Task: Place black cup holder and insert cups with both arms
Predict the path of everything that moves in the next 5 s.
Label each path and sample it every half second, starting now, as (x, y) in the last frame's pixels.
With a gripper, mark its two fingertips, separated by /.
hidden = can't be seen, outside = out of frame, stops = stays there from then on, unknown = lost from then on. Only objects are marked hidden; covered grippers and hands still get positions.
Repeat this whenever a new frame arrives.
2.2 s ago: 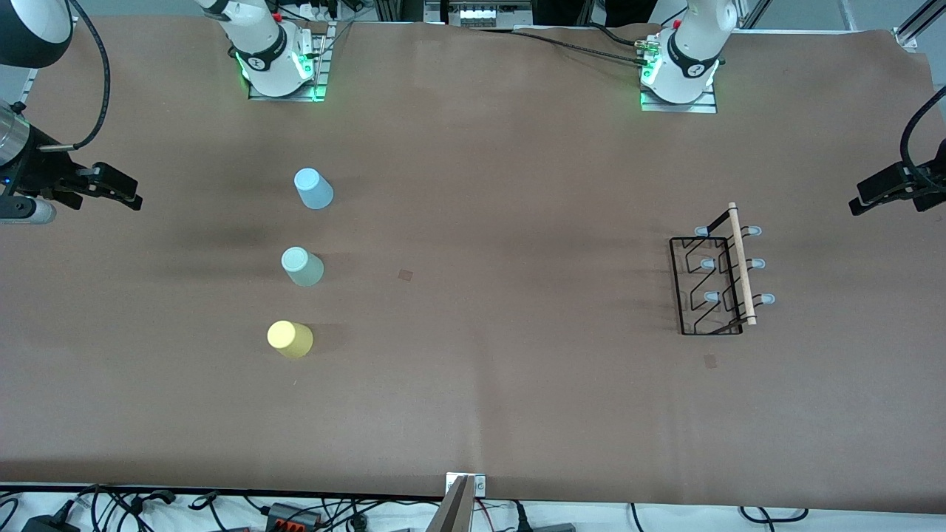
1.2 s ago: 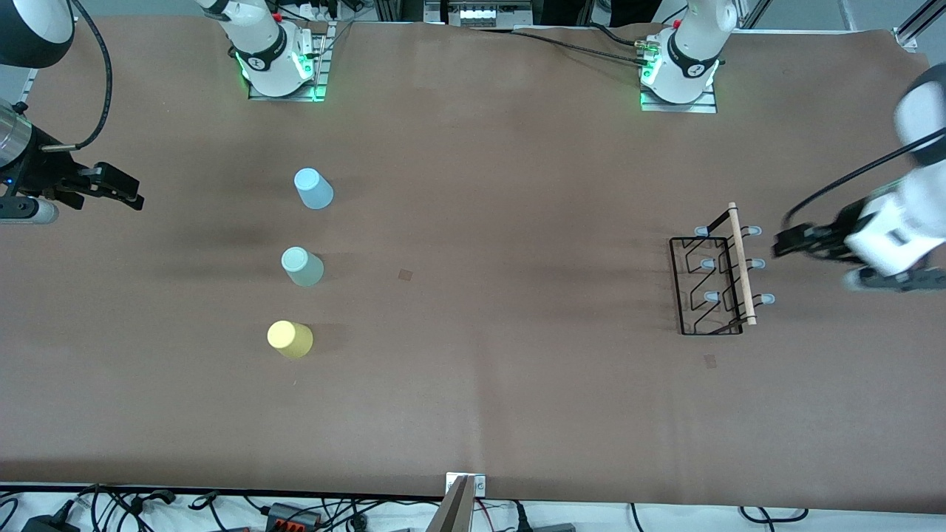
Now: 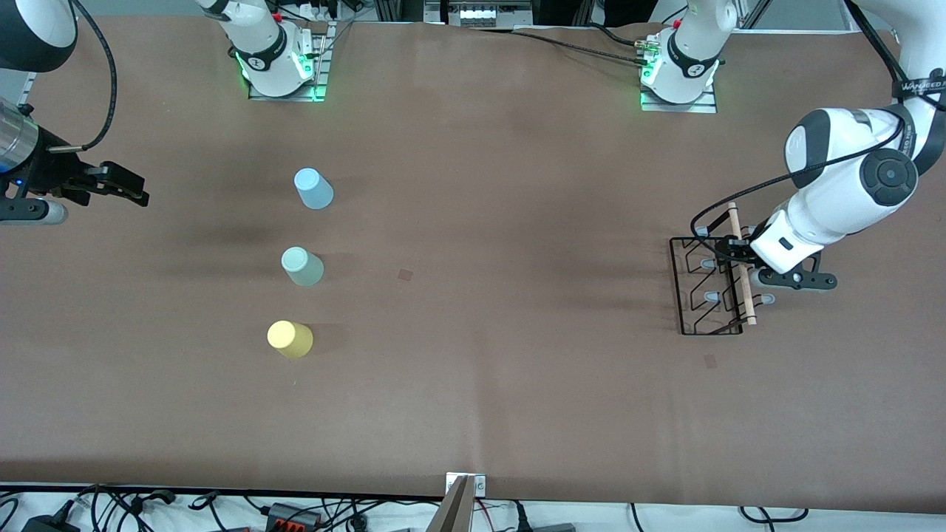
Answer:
black wire cup holder with wooden handle: (718, 278) (718, 278) (718, 278) (720, 279) (701, 279) (590, 272) (476, 266) (450, 270) (456, 276) stops
robot's left gripper: (720, 261)/(755, 264) (733, 258)/(755, 259) (736, 259)/(750, 259) (737, 261)/(745, 262) (720, 264)/(728, 263) (596, 245)/(604, 245) (453, 238)/(461, 238) (440, 247)/(448, 248) (446, 254)/(453, 254) (448, 261)/(472, 261) (542, 291)/(593, 281)
robot's right gripper: (90, 201)/(144, 201) (92, 200)/(146, 201) (95, 201)/(148, 202) (97, 202)/(150, 203) (96, 203)/(149, 203) (96, 203)/(149, 203) (106, 208)/(158, 208) (185, 234)/(231, 231) (249, 256)/(291, 255) (266, 256)/(306, 256) (273, 256)/(312, 259)

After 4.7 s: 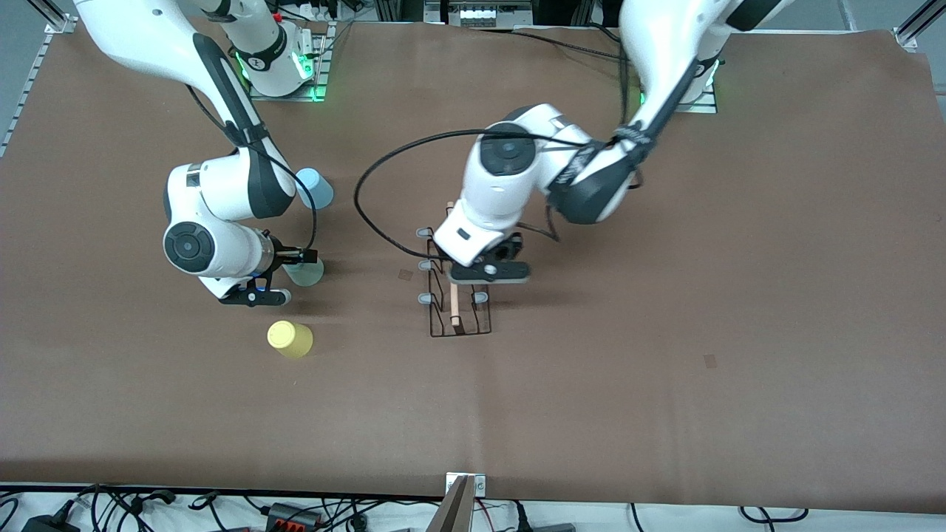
pale green cup: (303, 266) (303, 266) (302, 270) (300, 274) (338, 270) (393, 248) (417, 235) (419, 236) stops
robot's left gripper: (454, 264)/(489, 263) (625, 297)/(679, 284) (828, 277)/(894, 270) (832, 272)/(896, 266) (823, 235)/(882, 230) (824, 231)/(883, 224) stops
robot's right gripper: (268, 256)/(308, 257) (274, 256)/(313, 259) (277, 255)/(315, 259) (283, 263)/(310, 265) (316, 255)/(345, 259) (383, 223)/(412, 230) (399, 215)/(428, 224) (407, 213)/(435, 222) (404, 215)/(440, 229) (346, 256)/(383, 279) (262, 325)/(301, 338)

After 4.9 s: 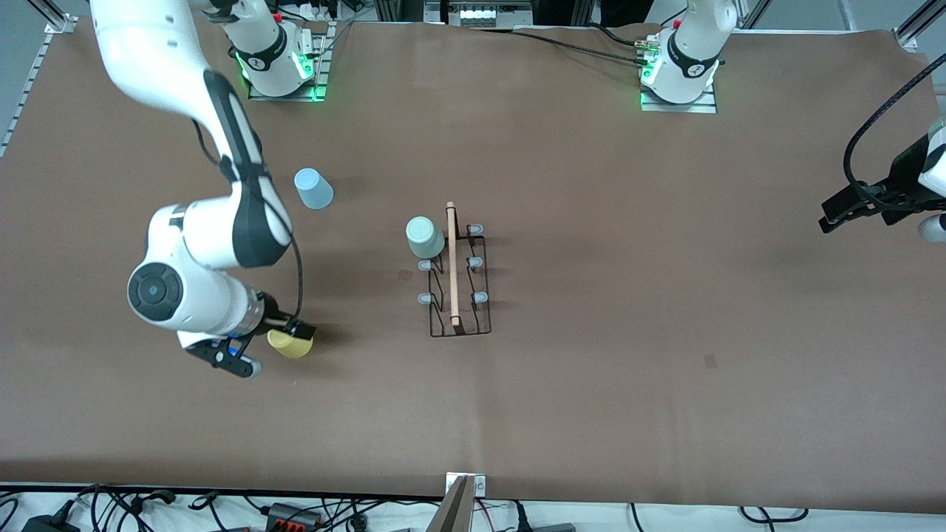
yellow cup: (290, 338) (290, 338) (290, 338) (289, 334) (289, 329) (299, 324) (353, 319) (377, 315) (399, 310) (421, 305) (424, 303)
robot's right gripper: (269, 313)/(307, 330) (259, 338)/(299, 346) (261, 336)/(301, 343) (261, 336)/(301, 343) (269, 338)/(296, 342) (264, 325)/(294, 328) (328, 320)/(359, 322) (376, 313)/(405, 319) (396, 303)/(426, 307) stops

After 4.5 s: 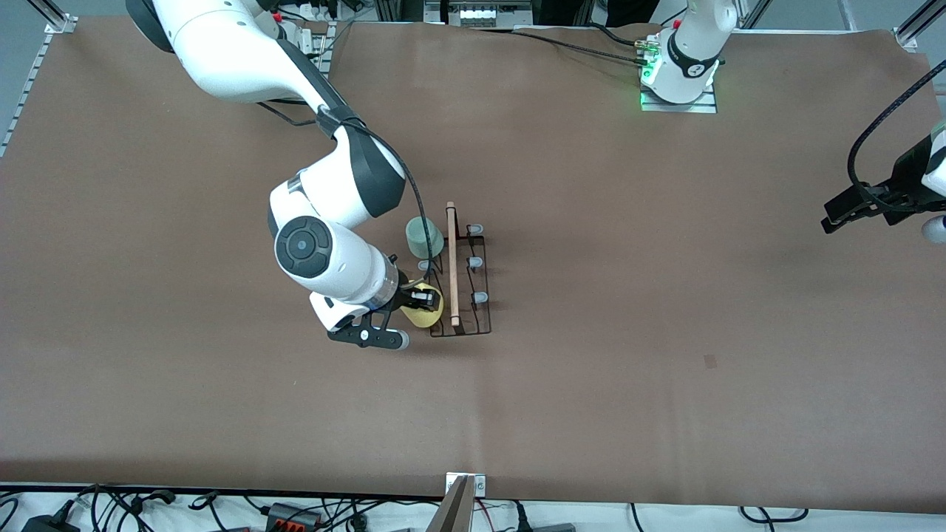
robot's right gripper: (399, 302)/(429, 306) (403, 304)/(432, 308) (403, 307)/(436, 312) (352, 304)/(396, 314) (205, 304)/(252, 312) (104, 287)/(160, 289) (65, 245)/(122, 247) (87, 216)/(141, 218) (93, 205)/(147, 207) stops

